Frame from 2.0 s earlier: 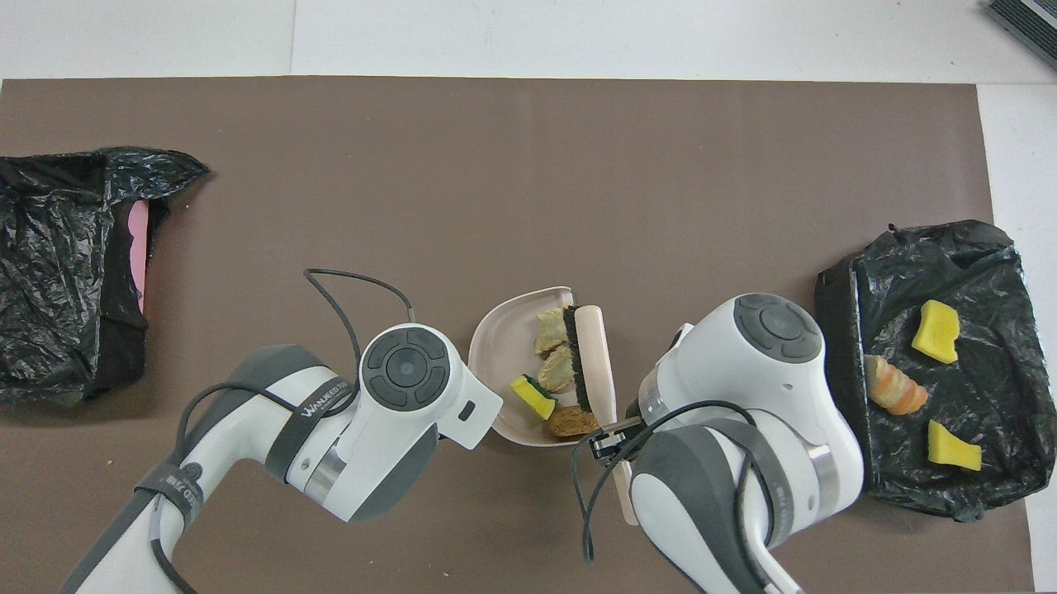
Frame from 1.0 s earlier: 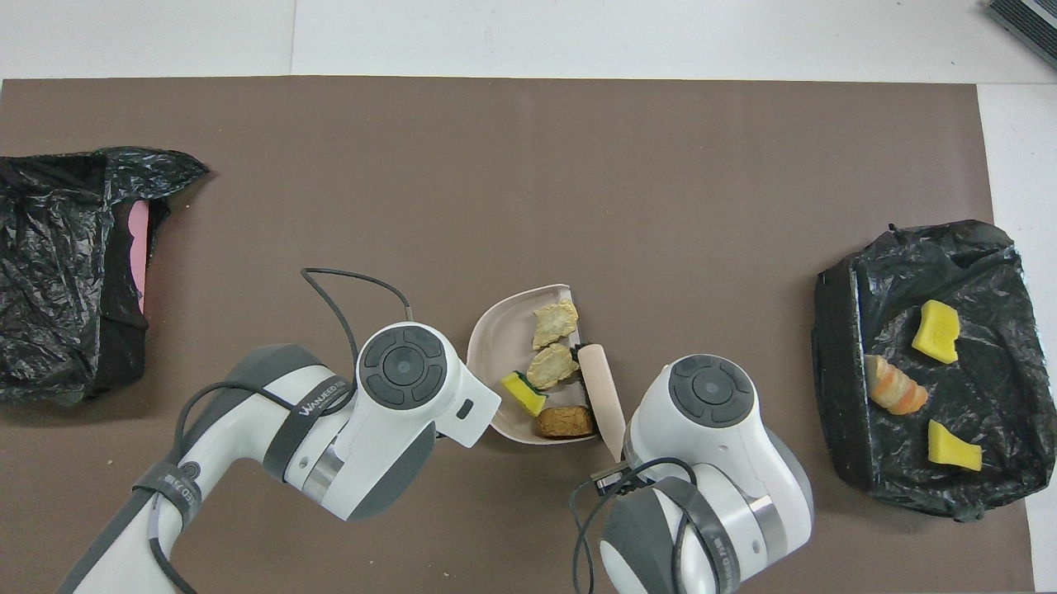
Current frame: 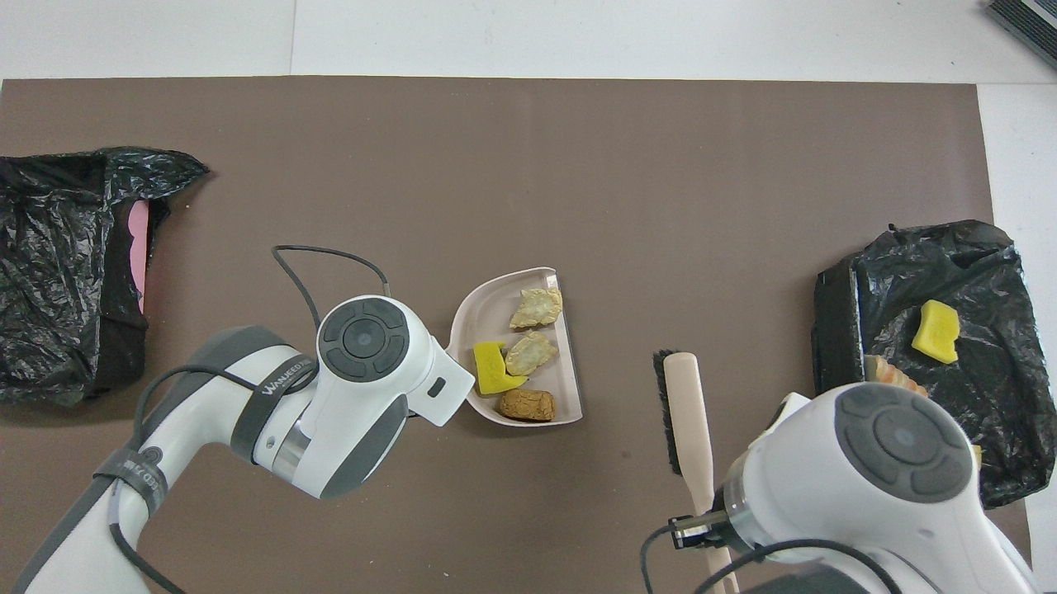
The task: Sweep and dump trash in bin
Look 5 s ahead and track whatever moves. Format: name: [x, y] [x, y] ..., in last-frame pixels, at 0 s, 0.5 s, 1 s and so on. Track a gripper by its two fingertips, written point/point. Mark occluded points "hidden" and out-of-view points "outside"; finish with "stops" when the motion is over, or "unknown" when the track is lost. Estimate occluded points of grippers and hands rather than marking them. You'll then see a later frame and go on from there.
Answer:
beige dustpan: [497, 353] [380, 306] [237, 271] [77, 254] [0, 243] hidden hidden hidden hidden [243, 190] [373, 183]
beige hand brush: [697, 474] [641, 486] [589, 501] [557, 515] stops
yellow sponge piece: [496, 368] [381, 325] [240, 294] [82, 286] [3, 284] hidden hidden hidden hidden hidden hidden
brown nugget: [525, 404] [414, 364] [281, 333] [124, 315] [38, 305] hidden [25, 318] [25, 318] [25, 318] [25, 318] hidden
pale yellow dumpling: [535, 309] [428, 260] [289, 222] [117, 203] [21, 195] hidden [18, 262] [18, 262] [18, 262] hidden hidden
pale beige dumpling: [530, 353] [419, 309] [280, 274] [114, 258] [25, 251] hidden [2, 261] [2, 261] [2, 261] hidden [2, 261]
robot's left gripper: [414, 377]/[411, 356] [328, 326]/[326, 304] [124, 302]/[121, 278] outside outside outside outside outside outside [172, 252]/[157, 233] [329, 261]/[309, 250]
robot's right gripper: [721, 533]/[700, 537] [706, 562]/[685, 565] [593, 543]/[574, 544] [569, 583]/[551, 584] [561, 571]/[543, 571] [563, 570]/[543, 571] [588, 514]/[522, 511] [652, 446]/[578, 435] [738, 379]/[659, 359] [900, 318]/[819, 293] [1050, 313]/[956, 304]

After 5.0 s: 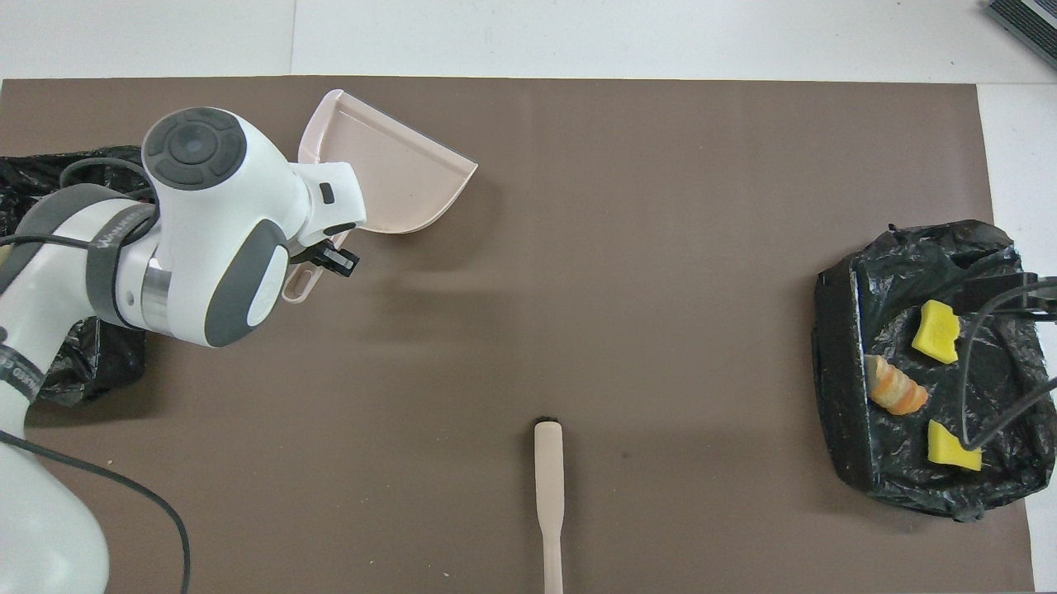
beige dustpan: [373, 183] [473, 191] [509, 202] [531, 211] [534, 219] stops
robot's left gripper: [329, 261]/[309, 250] [451, 272]/[430, 266] [528, 266]/[507, 265] [545, 278]/[524, 278] [550, 283]/[523, 284] [548, 267]/[486, 267] [423, 244]/[352, 237] [241, 246]/[155, 229] [105, 272]/[2, 262] [95, 288]/outside [80, 297]/outside
robot's right gripper: [1050, 313]/[956, 304] outside/[986, 297] outside/[989, 298] outside/[993, 298] outside/[999, 298] outside/[999, 298] outside/[999, 298] outside/[999, 298] outside/[995, 298] stops

